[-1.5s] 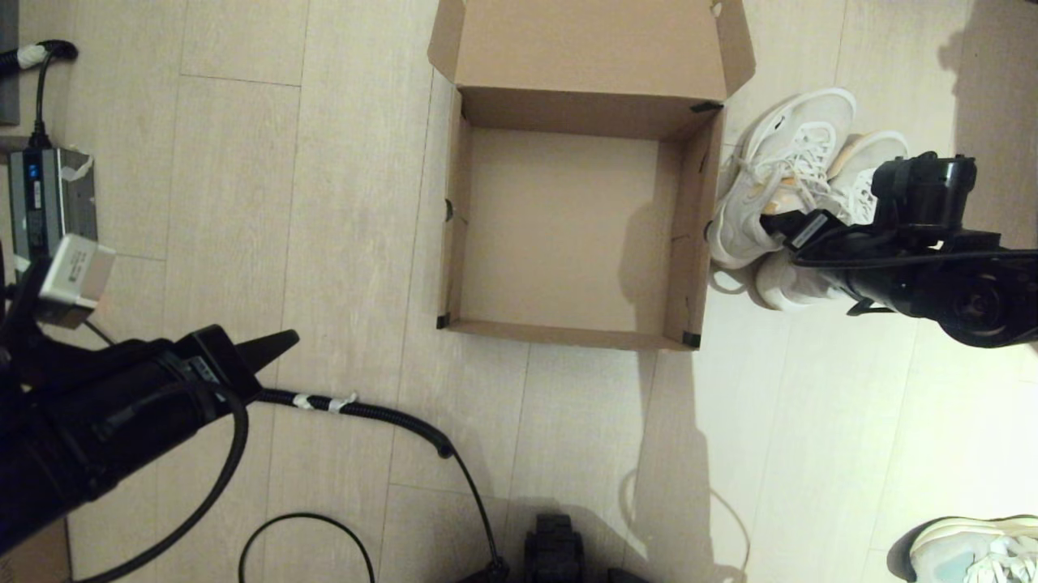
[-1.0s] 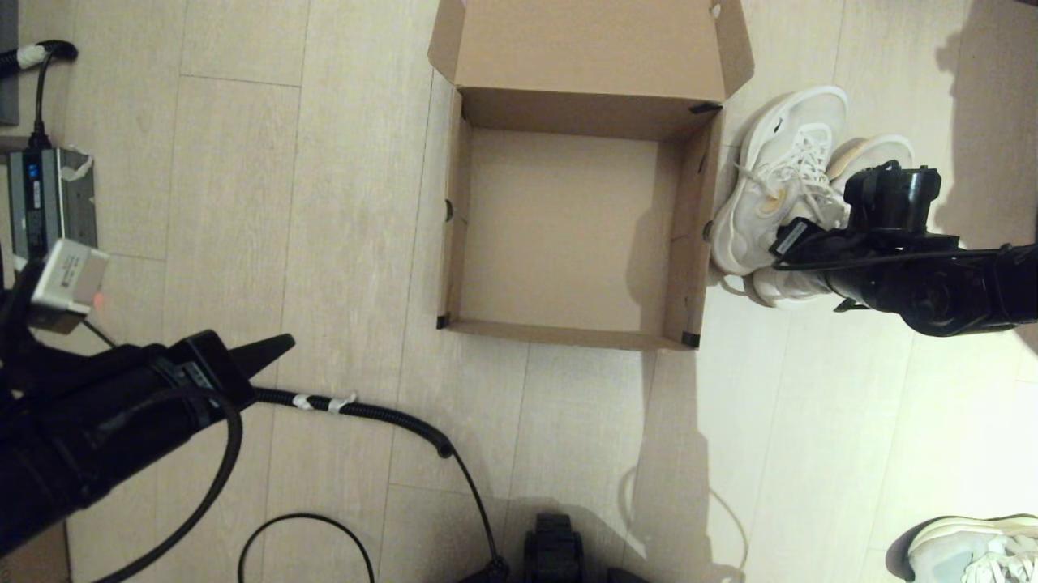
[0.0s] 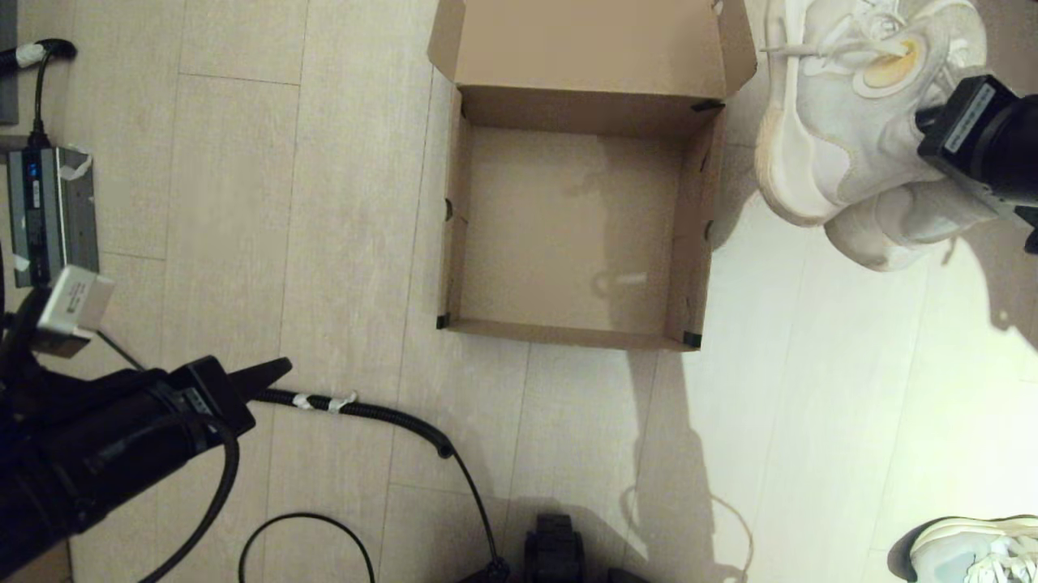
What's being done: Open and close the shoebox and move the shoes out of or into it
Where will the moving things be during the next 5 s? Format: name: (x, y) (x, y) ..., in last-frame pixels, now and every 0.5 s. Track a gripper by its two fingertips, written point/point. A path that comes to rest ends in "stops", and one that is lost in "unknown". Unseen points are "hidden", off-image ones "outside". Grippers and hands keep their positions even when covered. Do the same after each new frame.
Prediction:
white sneaker with black logo: (863, 73) (765, 115) (667, 157) (594, 191) (571, 210) (552, 207) (545, 218) (545, 226) stops
white sneaker: (934, 154) (841, 181) (748, 208) (680, 227) (660, 229) (640, 223) (626, 228) (622, 233) stops
robot's left gripper: (271, 365)/(273, 364) (291, 357)/(293, 356) (305, 363)/(308, 362) (302, 362)/(304, 361) (295, 366)/(297, 365) (289, 363)/(291, 362) (283, 369)/(286, 368) (303, 355)/(305, 354) (378, 342)/(381, 342) (447, 331)/(449, 331) (472, 315)/(474, 315)
robot's right gripper: (879, 145)/(900, 162) (818, 151)/(838, 170) (694, 228)/(716, 240) (617, 262)/(640, 268) (607, 273)/(629, 274) (594, 269)/(614, 270) (579, 273)/(598, 273) (573, 284)/(615, 283) (593, 290)/(657, 289) (641, 316)/(644, 316) (654, 324)/(656, 324)

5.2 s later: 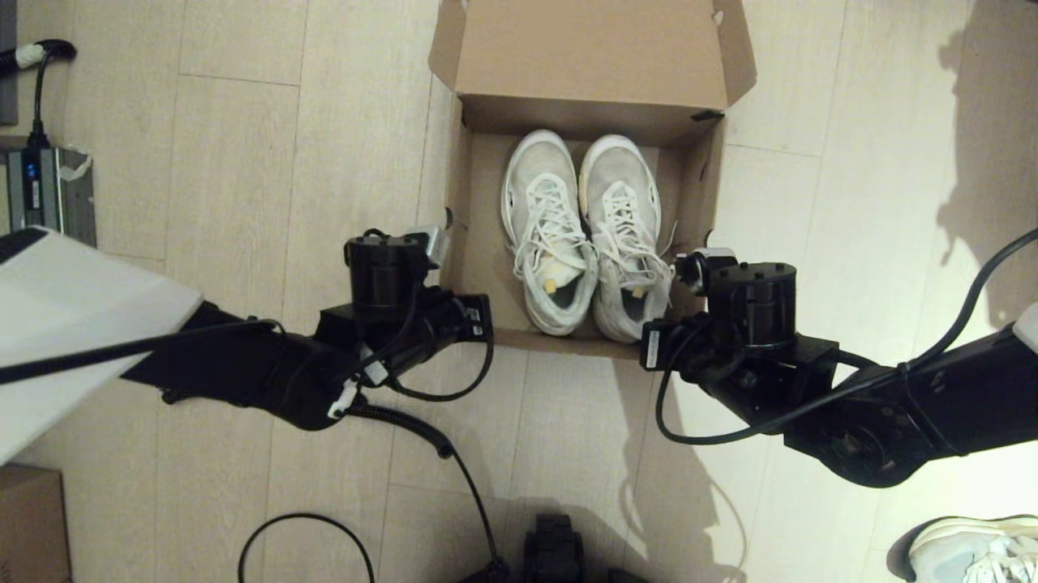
white sneaker with black logo: (548, 232) (548, 232) (548, 232) (548, 232) (550, 238) (551, 250) (551, 261) (551, 261) (553, 266) (555, 277) (555, 290)
white sneaker: (623, 238) (624, 239) (625, 239) (626, 240) (628, 245) (629, 257) (628, 269) (628, 269) (629, 275) (632, 288) (631, 300)
brown cardboard shoebox with hinged lid: (586, 173) (586, 173) (586, 173) (586, 173) (589, 177) (592, 184) (594, 191) (594, 191) (597, 194) (601, 200) (597, 209)
robot's left gripper: (472, 305)/(474, 305) (472, 311)/(474, 311) (476, 313)/(478, 313) (476, 313)/(478, 313) (477, 324)/(479, 324) (472, 353)/(474, 353) (470, 399)/(472, 399) (463, 407)/(466, 407) (470, 342)/(472, 342) (468, 385)/(470, 385) (460, 411)/(463, 412)
robot's right gripper: (654, 329)/(656, 329) (665, 337)/(667, 337) (690, 309)/(693, 309) (684, 320)/(686, 320) (673, 349)/(675, 349) (672, 377)/(674, 377) (681, 409)/(683, 408) (693, 408)/(695, 407) (678, 388)/(681, 388) (679, 418)/(681, 417) (685, 424)/(688, 423)

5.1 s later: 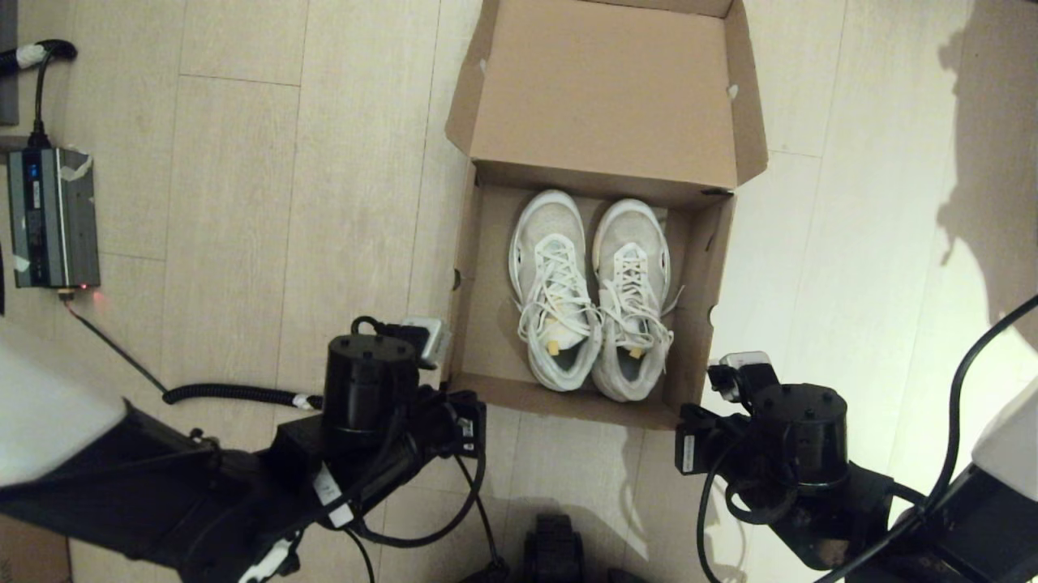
robot's left gripper: (461, 399)/(463, 399) (421, 319)/(424, 319) (355, 177)/(357, 177) (390, 129)/(391, 128) (425, 148)/(426, 147) (441, 141)/(442, 140) (459, 139)/(460, 138) (452, 121)/(452, 120) (452, 121)/(452, 120) (457, 128)/(458, 127) (460, 127)/(461, 125)
robot's right gripper: (686, 414)/(688, 413) (708, 366)/(711, 365) (808, 233)/(811, 233) (809, 179)/(810, 180) (795, 150)/(796, 152) (753, 161)/(753, 163) (738, 161)/(739, 163) (736, 155)/(736, 157) (730, 150)/(729, 153) (724, 147)/(723, 149) (720, 137)/(719, 139)

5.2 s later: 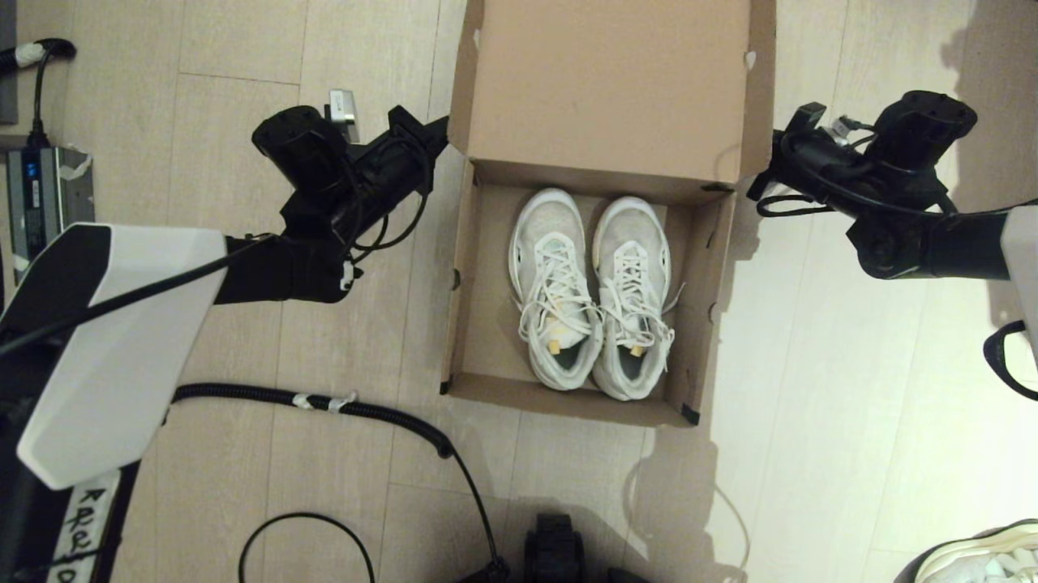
brown cardboard shoebox with hinged lid: (600, 204) (603, 201) (606, 197) (608, 194) (611, 192) (612, 190) (615, 189) (618, 187) (623, 186) (608, 254) (589, 300)
robot's left gripper: (462, 128)/(462, 126) (463, 127)/(463, 126) (461, 110)/(461, 108) (459, 79)/(459, 77) (453, 39)/(453, 37) outside outside outside outside (330, 14)/(327, 7) (121, 205)/(114, 201)
robot's right gripper: (723, 126)/(721, 128) (725, 119)/(724, 122) (726, 108)/(725, 111) (735, 85)/(733, 88) (755, 46)/(752, 50) outside outside outside outside (957, 53)/(952, 61) outside

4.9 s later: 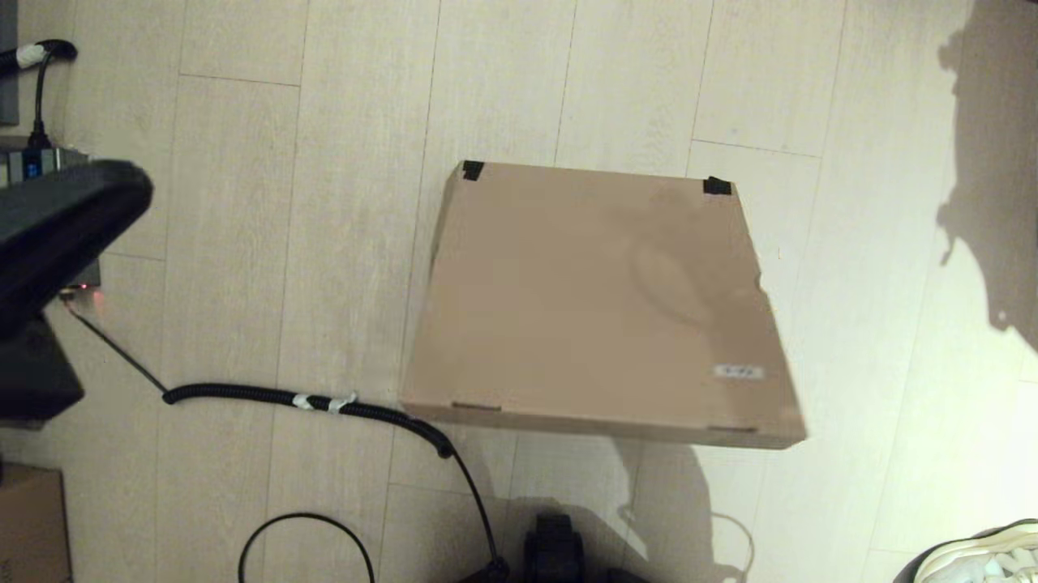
robot's left gripper: (160, 198)/(154, 193) (173, 313)/(171, 311) (196, 541)/(198, 543) outside outside outside outside outside outside outside outside
robot's right gripper: outside (1013, 423)/(1007, 423) (1030, 519)/(1031, 518) outside outside outside outside outside outside outside outside

